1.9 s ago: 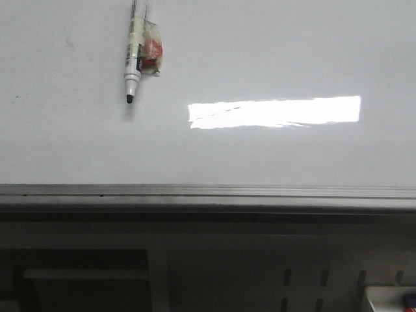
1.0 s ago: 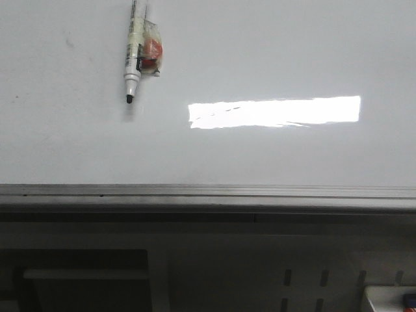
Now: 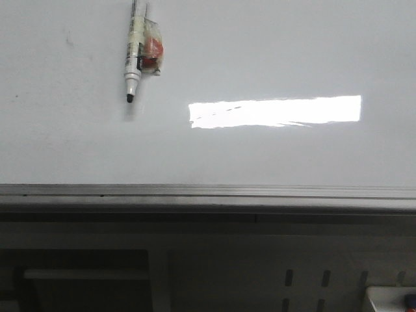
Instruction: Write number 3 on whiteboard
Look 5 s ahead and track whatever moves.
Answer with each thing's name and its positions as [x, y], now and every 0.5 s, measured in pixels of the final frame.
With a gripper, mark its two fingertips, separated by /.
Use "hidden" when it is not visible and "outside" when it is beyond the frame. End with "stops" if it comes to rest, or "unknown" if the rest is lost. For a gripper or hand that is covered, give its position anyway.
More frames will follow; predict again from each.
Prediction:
white marker with taped red magnet: [138, 44] [138, 44] [138, 44] [130, 41] [90, 26] [50, 11] [31, 2] [44, 3] [46, 4] [44, 3] [198, 1]
left gripper: outside outside [125, 33]/[78, 56] [160, 50]/[113, 67] outside outside outside outside outside outside outside

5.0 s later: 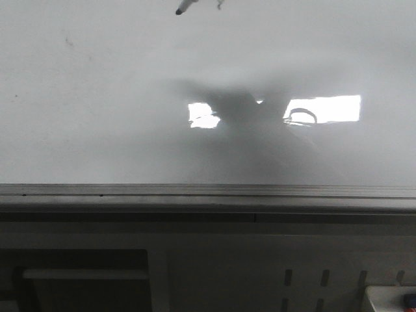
white marker with taped red magnet: [198, 1] [235, 12] [233, 34] [261, 29] [244, 51] [263, 56] [245, 91] [249, 61] hidden hidden hidden
right gripper: outside [234, 6]/[250, 5] [225, 27]/[243, 27] [254, 22]/[272, 23] [237, 46]/[256, 46] [256, 51]/[277, 52] [237, 87]/[258, 88] [239, 56]/[260, 55] outside outside outside

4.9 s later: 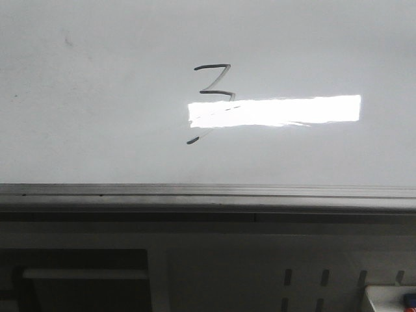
white marker with taped red magnet: hidden hidden hidden [104, 21] [128, 55] [128, 46] [130, 51] [132, 55] [133, 57] stops
left gripper: outside outside outside [127, 40]/[110, 67] [159, 49]/[149, 97] [161, 36]/[148, 83] outside outside outside outside outside

